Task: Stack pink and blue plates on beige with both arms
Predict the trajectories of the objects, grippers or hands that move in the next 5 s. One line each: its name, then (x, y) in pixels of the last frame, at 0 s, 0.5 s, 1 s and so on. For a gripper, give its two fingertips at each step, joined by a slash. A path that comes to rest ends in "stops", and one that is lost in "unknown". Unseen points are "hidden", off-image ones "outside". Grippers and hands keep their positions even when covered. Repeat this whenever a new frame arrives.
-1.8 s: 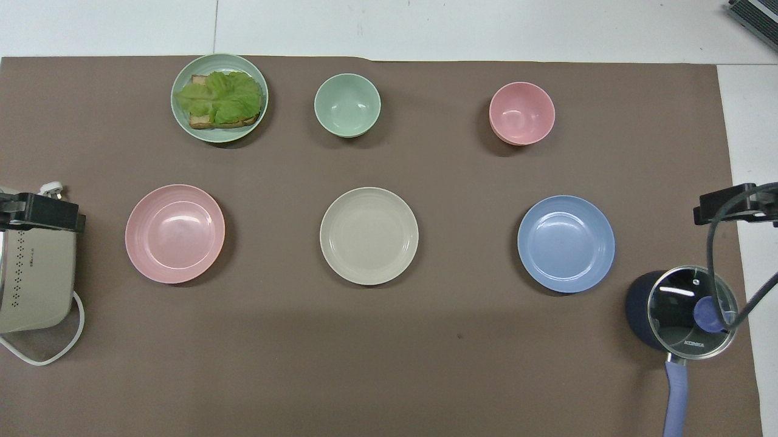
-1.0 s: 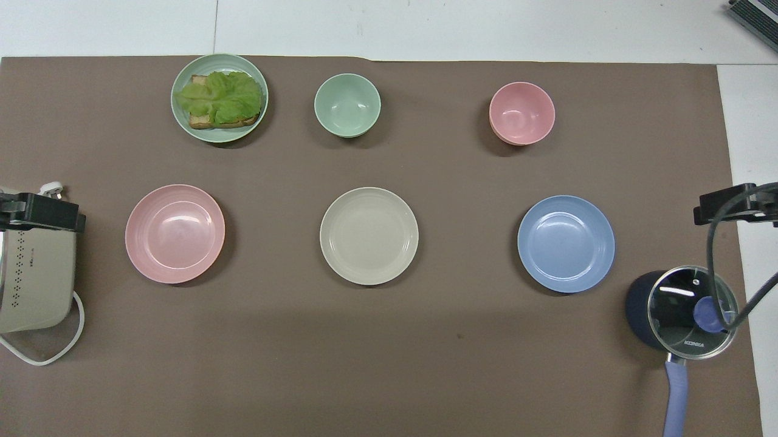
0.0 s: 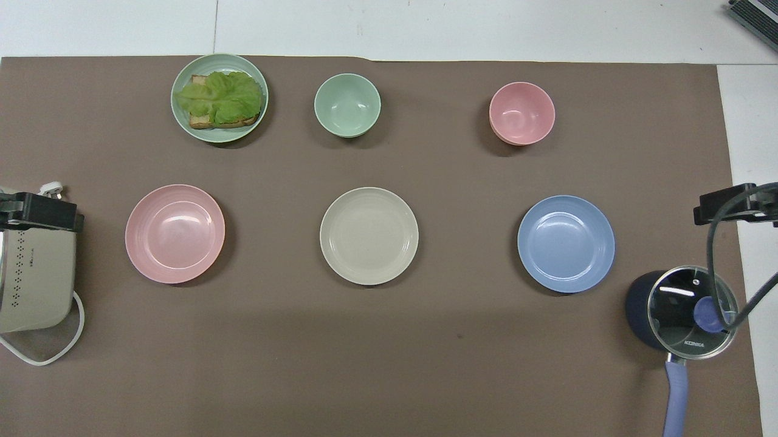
robot's left gripper: (74, 222)/outside (75, 223)/(1, 222) (67, 218)/outside (66, 217)/outside (74, 215)/(9, 219) (99, 212)/(42, 217) (119, 208)/(69, 212) (142, 217)/(97, 221) (142, 230)/(99, 234) (140, 236)/(116, 238) (129, 235)/(127, 235)

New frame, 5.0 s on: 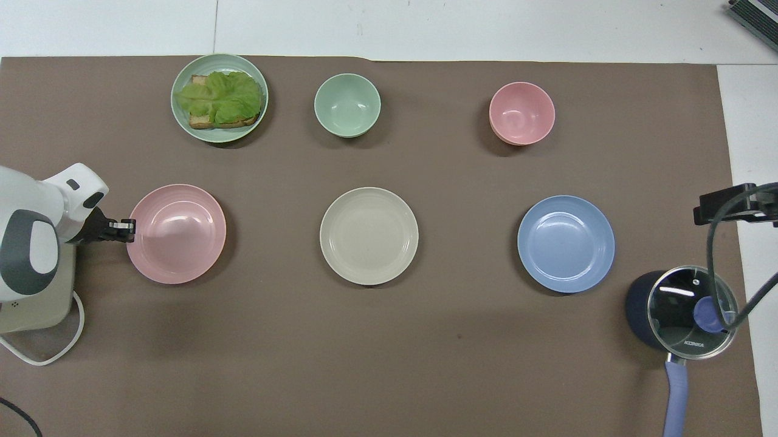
pink plate: (176, 233) (176, 232) (173, 225) (166, 210) (170, 199) (231, 199) (299, 200) (338, 212) (368, 226) (373, 234) (372, 235)
robot's left gripper: (129, 235)/(127, 236) (128, 234)/(126, 235) (121, 226)/(118, 227) (109, 210)/(107, 210) (109, 199)/(107, 200) (174, 201)/(171, 201) (244, 204)/(242, 205) (297, 216)/(295, 217) (319, 232)/(317, 233) (326, 238)/(324, 239) (326, 237)/(324, 237)

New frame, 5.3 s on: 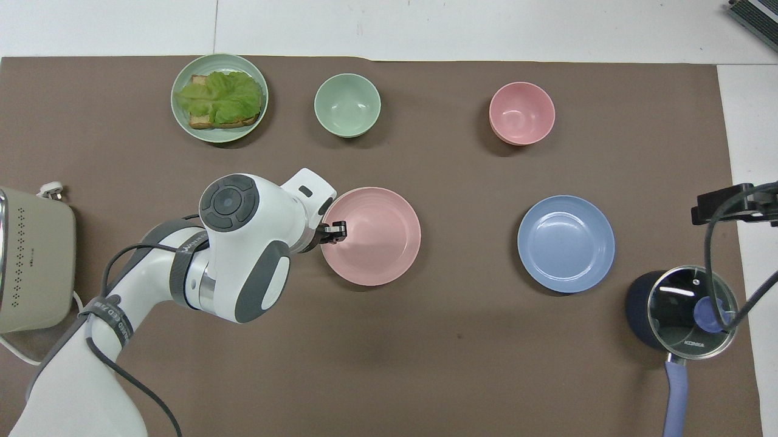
robot's left gripper: (333, 236)/(316, 238) (338, 229)/(295, 236) (285, 201)/(239, 210) (207, 192)/(157, 196) (149, 193)/(91, 194) (116, 210)/(50, 210) (101, 214)/(32, 214) stops
robot's right gripper: (773, 218)/(699, 216) (772, 218)/(699, 216) (772, 216)/(698, 214) (751, 208)/(681, 207) (716, 196)/(653, 195) (678, 193)/(622, 192) (653, 206)/(605, 208) (643, 221)/(598, 222) (630, 233)/(587, 233) (623, 238)/(595, 239) (612, 238)/(607, 238)

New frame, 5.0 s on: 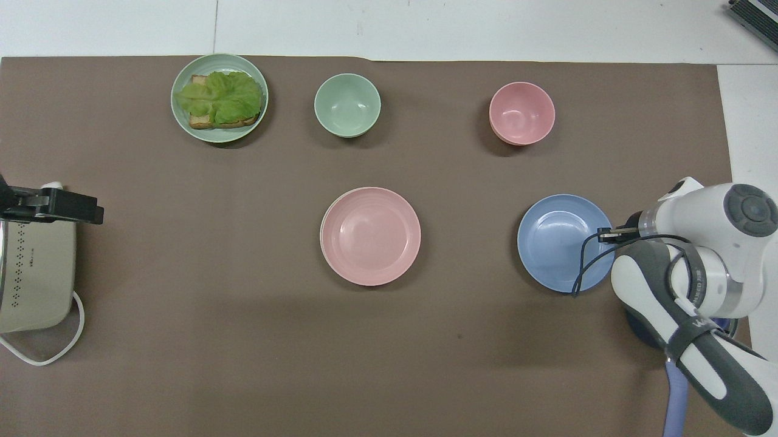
blue plate: (566, 243) (565, 240) (577, 237) (582, 233) (541, 222) (482, 211) (421, 223) (384, 236) (375, 237) stops
robot's right gripper: (612, 238)/(607, 238) (614, 232)/(610, 233) (630, 230)/(627, 230) (641, 226)/(639, 226) (613, 216)/(611, 216) (538, 204)/(536, 204) (471, 218)/(469, 218) (432, 231)/(430, 231) (423, 232)/(420, 232) (421, 232)/(418, 232) (427, 231)/(411, 231)

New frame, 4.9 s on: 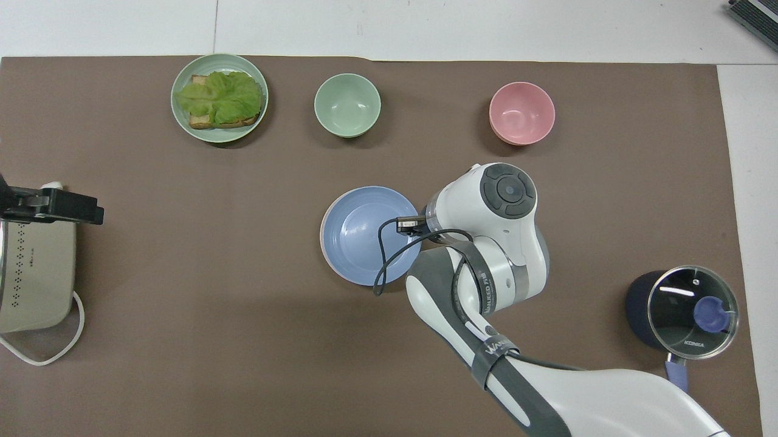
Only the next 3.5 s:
robot's right gripper: (424, 232)/(415, 232) (443, 226)/(402, 225) (505, 201)/(460, 195) (595, 200)/(545, 190) (688, 201)/(632, 188) (738, 212)/(673, 198) (757, 212)/(687, 198) (757, 210)/(686, 198)

